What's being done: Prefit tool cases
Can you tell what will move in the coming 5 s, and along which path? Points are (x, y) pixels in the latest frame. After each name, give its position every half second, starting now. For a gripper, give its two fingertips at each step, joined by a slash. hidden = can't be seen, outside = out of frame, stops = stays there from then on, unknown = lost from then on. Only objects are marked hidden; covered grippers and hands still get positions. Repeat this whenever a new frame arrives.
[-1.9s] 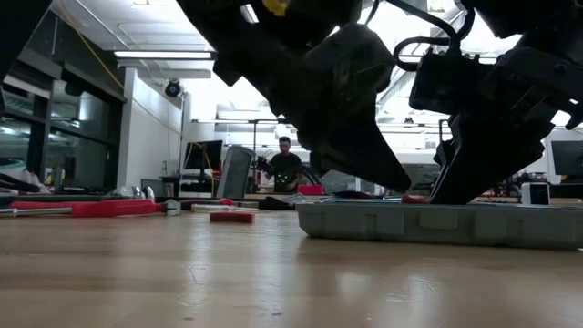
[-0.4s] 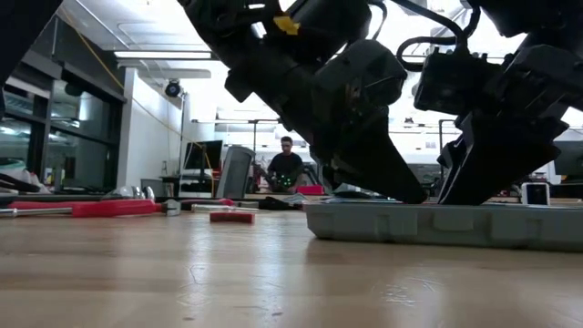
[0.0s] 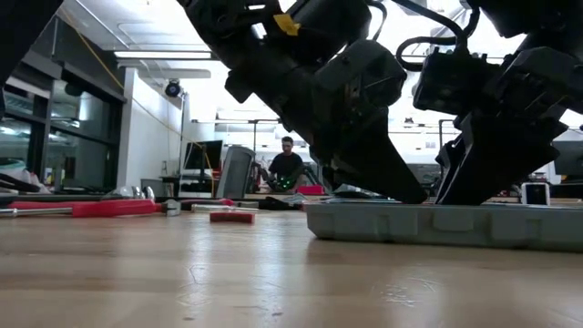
grey plastic tool case: (445, 225) (449, 225) (449, 225) (449, 225) (450, 225) (451, 224) (450, 223) (433, 221) (415, 220) (401, 219) (403, 219)
robot's left gripper: (416, 221)/(416, 221) (418, 224)/(418, 224) (418, 224)/(418, 224) (417, 224)/(417, 224) (414, 261)/(414, 261) (398, 169)/(398, 169) (314, 194)/(314, 194) (298, 213)/(298, 213) (283, 236)/(283, 236) (277, 234)/(277, 234) (226, 190)/(226, 190)
robot's right gripper: (443, 225)/(434, 228) (426, 190)/(420, 198) (447, 197)/(446, 198) (455, 214)/(455, 214) (471, 248)/(471, 248) (456, 209)/(456, 209) (467, 197)/(467, 197) (579, 200)/(580, 200) (533, 234)/(533, 234) (487, 228)/(487, 228) (505, 231)/(505, 231)

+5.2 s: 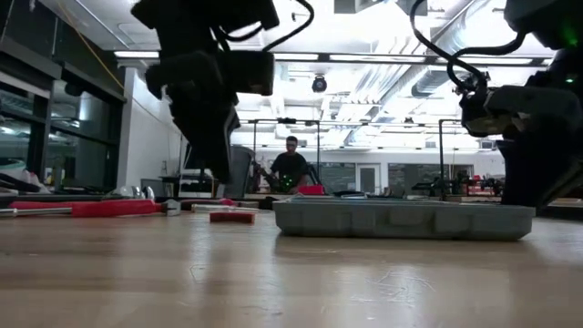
red bit holder: (232, 217) (232, 217) (232, 217) (232, 217) (232, 217) (237, 214) (267, 198) (296, 182) (320, 175) (319, 186) (315, 201)
robot's left gripper: (227, 183)/(227, 183) (245, 184)/(241, 182) (245, 198)/(237, 196) (234, 224)/(226, 227) (225, 232)/(222, 233) (227, 226)/(225, 227) (239, 199)/(239, 199) (294, 153)/(295, 148) (318, 186)/(319, 182) (318, 198)/(318, 195) (312, 214)/(312, 213)
robot's right gripper: (503, 228)/(503, 228) (505, 229)/(505, 229) (505, 229)/(505, 229) (504, 228)/(504, 228) (504, 228)/(504, 228) (503, 221)/(503, 221) (503, 195)/(503, 195) (473, 177)/(473, 177) (430, 161)/(430, 161) (425, 159)/(425, 159) (418, 149)/(418, 149)

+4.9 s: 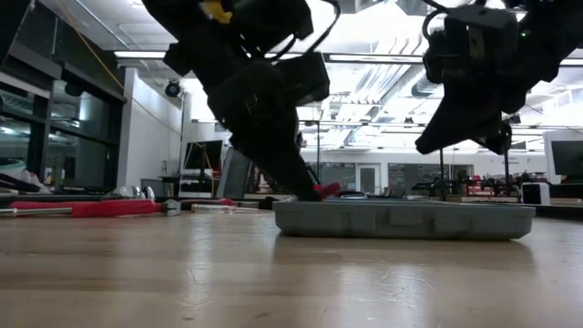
grey plastic tool case: (404, 219) (397, 220) (390, 219) (387, 219) (381, 219) (377, 219) (375, 219) (373, 219) (372, 220) stops
robot's left gripper: (315, 204)/(315, 202) (312, 226)/(311, 226) (312, 212)/(312, 212) (316, 208)/(315, 208) (298, 216)/(296, 216) (293, 219)/(290, 219) (289, 222)/(286, 222) (284, 225)/(281, 225) stops
robot's right gripper: (420, 151)/(420, 151) (395, 157)/(395, 157) (344, 165)/(344, 165) (344, 167)/(344, 167) (343, 172)/(343, 172) (330, 182)/(330, 182) (316, 193)/(316, 193) (309, 205)/(309, 205) (318, 201)/(318, 201) (312, 206)/(312, 206) (312, 208)/(312, 208)

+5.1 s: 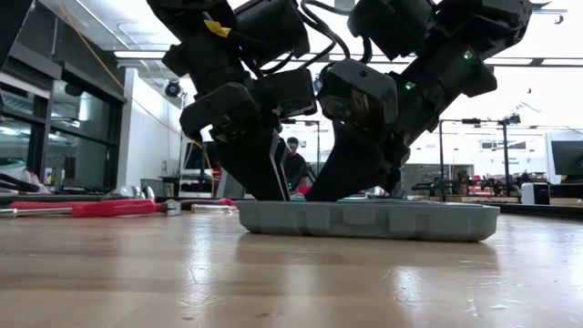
robot's left gripper: (283, 226)/(280, 226) (284, 225)/(282, 226) (283, 226)/(281, 226) (289, 208)/(286, 204) (301, 117)/(305, 105) (294, 116)/(300, 111) (290, 135)/(297, 131) (266, 157)/(272, 155) (245, 177)/(250, 174) (246, 197)/(251, 193) (241, 203)/(247, 200)
robot's right gripper: (311, 204)/(311, 204) (303, 198)/(303, 198) (310, 221)/(310, 221) (312, 224)/(312, 224) (314, 201)/(314, 201) (406, 106)/(406, 106) (423, 114)/(423, 114) (398, 125)/(398, 125) (390, 153)/(390, 153) (392, 157)/(392, 157) (394, 158)/(394, 158)

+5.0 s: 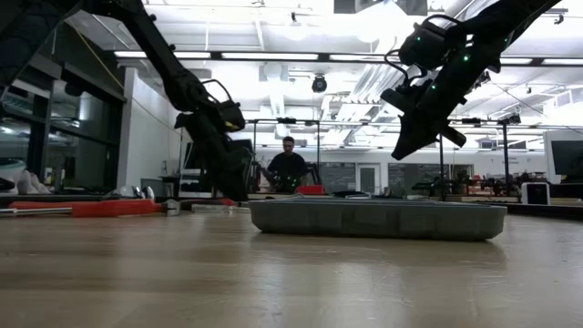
robot's left gripper: (241, 203)/(247, 200) (244, 203)/(251, 199) (245, 204)/(253, 201) (247, 208)/(255, 202) (248, 208)/(255, 204) (251, 204)/(253, 202) (252, 202)/(252, 202) (254, 202)/(255, 200) (249, 204)/(255, 201) (253, 205)/(259, 201) (264, 199)/(270, 194)
robot's right gripper: (394, 158)/(394, 158) (395, 158)/(395, 158) (394, 158)/(394, 158) (395, 158)/(395, 158) (395, 158)/(395, 158) (395, 158)/(395, 158) (395, 158)/(395, 158) (373, 159)/(373, 159) (284, 163)/(284, 163) (275, 182)/(275, 182) (289, 186)/(289, 186)

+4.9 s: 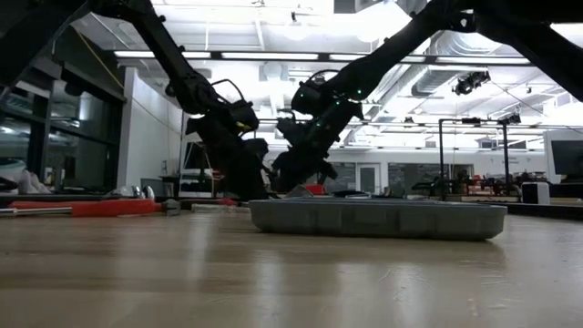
red-handled screwdriver: (87, 209) (87, 209) (87, 209) (87, 209) (87, 209) (87, 209) (70, 209) (65, 210) stops
clear tester screwdriver: (224, 209) (224, 209) (224, 209) (224, 209) (224, 209) (219, 209) (202, 212) stops
robot's left gripper: (262, 204)/(267, 198) (268, 184)/(273, 180) (250, 192)/(256, 188) (248, 193)/(253, 191) (226, 206)/(231, 202) (225, 209)/(228, 205) (225, 190)/(227, 183) (251, 193)/(256, 186) (238, 203)/(243, 197) (238, 187)/(243, 176) (244, 189)/(250, 178)
robot's right gripper: (283, 183)/(283, 183) (308, 206)/(308, 206) (346, 203)/(346, 203) (318, 154)/(318, 154) (296, 161)/(296, 161) (300, 165)/(300, 165) (300, 166)/(300, 166) (278, 179)/(278, 179) (267, 187)/(267, 187) (269, 190)/(269, 190) (273, 189)/(273, 189)

